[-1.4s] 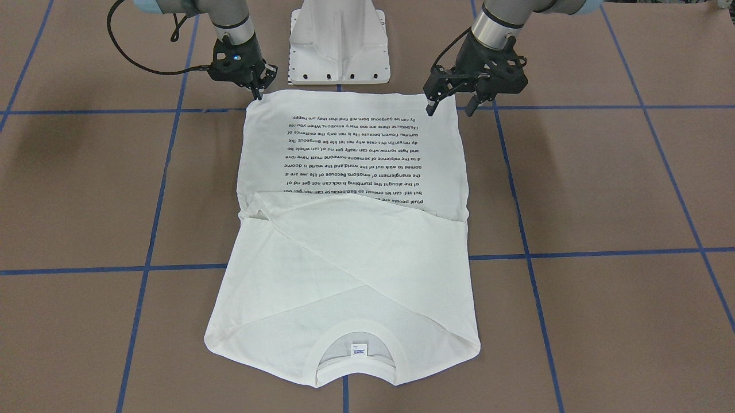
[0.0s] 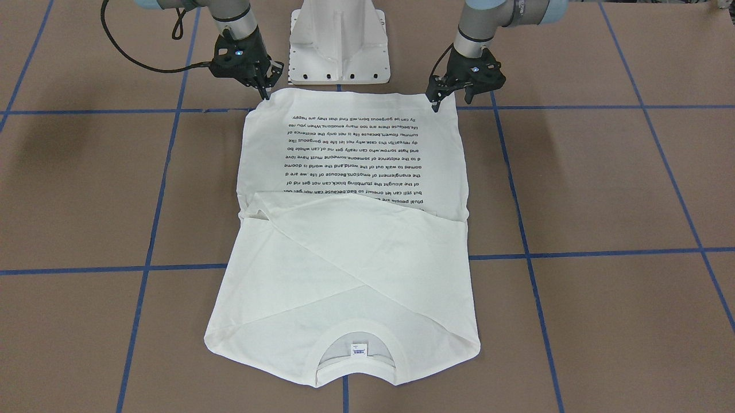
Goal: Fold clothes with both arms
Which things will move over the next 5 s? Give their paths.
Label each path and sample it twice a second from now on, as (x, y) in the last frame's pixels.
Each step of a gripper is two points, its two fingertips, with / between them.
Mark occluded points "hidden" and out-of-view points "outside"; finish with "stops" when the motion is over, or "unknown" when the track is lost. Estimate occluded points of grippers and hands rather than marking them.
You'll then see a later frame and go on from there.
white T-shirt: (350, 241) (350, 241) (350, 241) (350, 241) (350, 241) (350, 241) (350, 240) (350, 240) (351, 227) (354, 200) (353, 181)
robot's left gripper: (465, 103)/(435, 110) (461, 101)/(434, 107) (455, 104)/(438, 108) (453, 104)/(439, 107) (453, 103)/(440, 105) (453, 102)/(439, 104) (448, 101)/(442, 102) (440, 90)/(439, 91) (437, 70)/(436, 70) (432, 38)/(431, 38) (429, 6)/(428, 6)
robot's right gripper: (268, 99)/(266, 99) (267, 100)/(266, 100) (266, 101)/(265, 101) (266, 102)/(265, 102) (266, 102)/(265, 102) (266, 102)/(265, 102) (266, 103)/(264, 103) (264, 104)/(263, 104) (254, 88)/(252, 88) (245, 53)/(244, 53) (235, 9)/(234, 9)

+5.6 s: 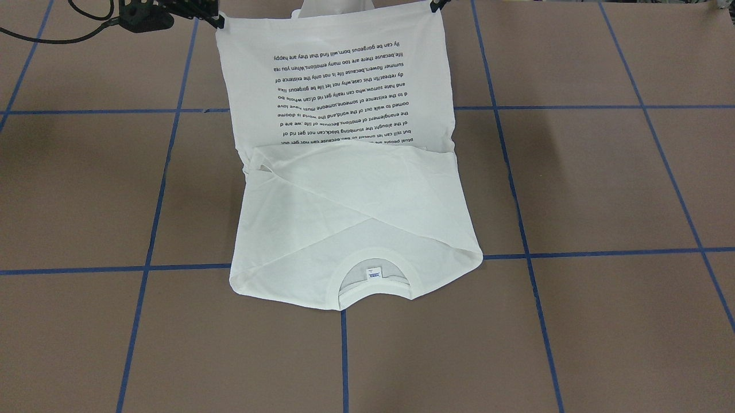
white T-shirt: (349, 161) (350, 182) (352, 197) (354, 210) (356, 222) stops
robot's left gripper: (434, 11)/(433, 11) (442, 53)/(442, 53) (464, 90)/(463, 90) (466, 135)/(465, 135) (480, 181)/(479, 182) (483, 217)/(481, 217) (499, 233)/(498, 233) (492, 239)/(491, 239) (489, 243)/(488, 244) (502, 240)/(478, 245) (510, 231)/(473, 239)
robot's right gripper: (223, 26)/(222, 26) (219, 87)/(217, 87) (219, 135)/(218, 135) (223, 181)/(221, 181) (232, 229)/(230, 229) (226, 256)/(224, 256) (228, 267)/(226, 267) (235, 275)/(233, 274) (243, 268)/(240, 267) (252, 266)/(227, 264) (241, 222)/(199, 220)

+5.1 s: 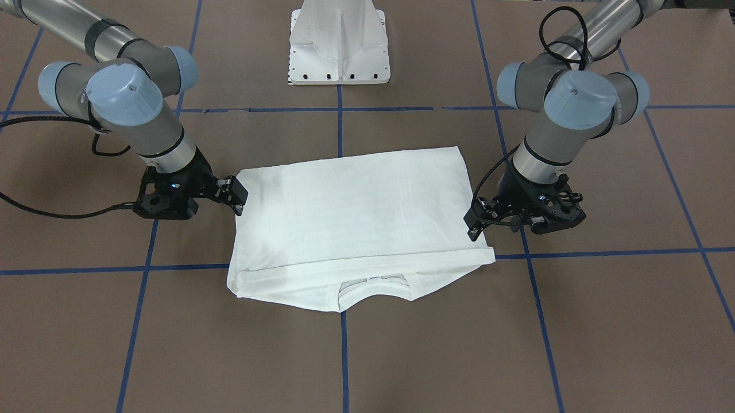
white T-shirt: (356, 227) (356, 227) (356, 227) (356, 227) (332, 220) (306, 211) (273, 180) (246, 154) (244, 147) (243, 140) (242, 137)
robot's left gripper: (510, 230)/(472, 238) (506, 211)/(466, 217) (505, 204)/(464, 210) (506, 205)/(465, 211) (507, 206)/(466, 212) (506, 203)/(465, 208) (505, 199)/(464, 204) (507, 201)/(465, 206) (507, 201)/(465, 206) (476, 188)/(435, 190) (415, 148)/(379, 150)
robot's right gripper: (240, 215)/(199, 213) (253, 175)/(216, 172) (259, 182)/(226, 179) (255, 182)/(239, 181) (243, 177)/(242, 177) (197, 157)/(196, 157) (173, 104)/(172, 104) (195, 57)/(194, 57) (207, 39)/(203, 39) (240, 57)/(213, 59) (258, 83)/(222, 86)

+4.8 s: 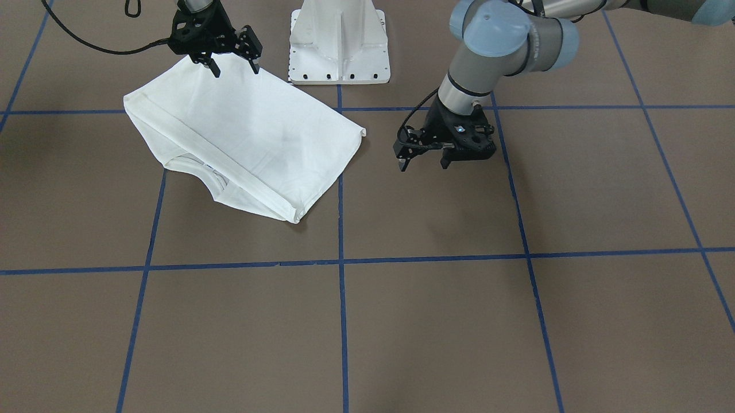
white T-shirt: (242, 137) (242, 137) (242, 137) (242, 137) (242, 137) (242, 137) (250, 139) (265, 145) (287, 177) (305, 210) (324, 242)
robot's left gripper: (442, 168)/(404, 169) (391, 130)/(357, 132) (374, 131)/(341, 133) (371, 136)/(341, 138) (369, 135)/(342, 137) (363, 133)/(344, 135) (354, 131)/(353, 131) (374, 157)/(373, 157) (414, 219)/(412, 219) (411, 278)/(409, 278) (405, 325)/(404, 325)
robot's right gripper: (256, 73)/(220, 76) (256, 93)/(219, 96) (255, 98)/(218, 101) (253, 100)/(216, 103) (253, 100)/(215, 103) (251, 101)/(214, 104) (250, 103)/(213, 105) (248, 106)/(211, 108) (247, 109)/(209, 111) stops

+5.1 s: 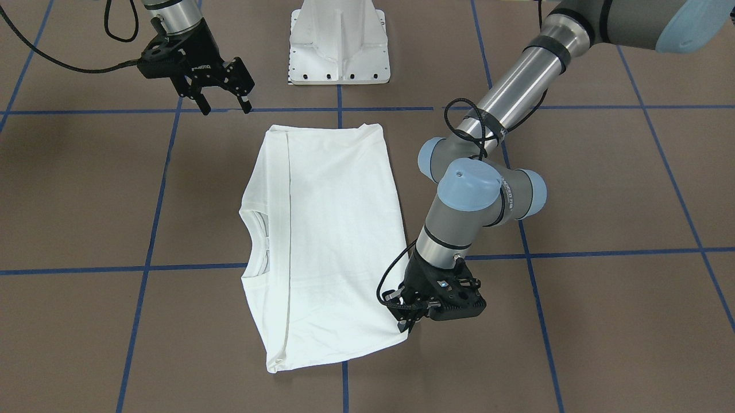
robot's left gripper: (403, 328)/(402, 328) (405, 337)/(388, 338) (438, 333)/(396, 337) (481, 273)/(442, 272) (494, 221)/(454, 215) (494, 216)/(454, 211) (493, 215)/(453, 210) (491, 215)/(451, 210) (489, 215)/(449, 209) stops
robot's right gripper: (247, 113)/(210, 114) (246, 117)/(208, 118) (254, 138)/(215, 137) (269, 162)/(226, 161) (290, 202)/(247, 202) (294, 208)/(252, 209) (294, 205)/(254, 207) (294, 204)/(253, 206) (293, 201)/(253, 203) (289, 201)/(249, 202) (282, 203)/(242, 204)

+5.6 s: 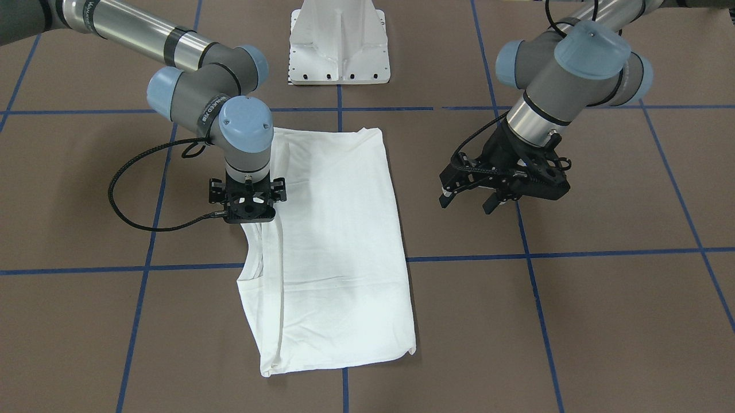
robot's left gripper: (483, 212)/(443, 205) (480, 210)/(439, 204) (472, 207)/(432, 201) (462, 199)/(423, 194) (421, 150)/(387, 150) (394, 127)/(364, 132) (386, 131)/(359, 138) (378, 134)/(360, 138) (372, 134)/(361, 137) stops
robot's right gripper: (268, 206)/(228, 207) (262, 205)/(221, 206) (242, 205)/(200, 208) (244, 196)/(201, 200) (250, 178)/(205, 183) (255, 165)/(211, 170) stops

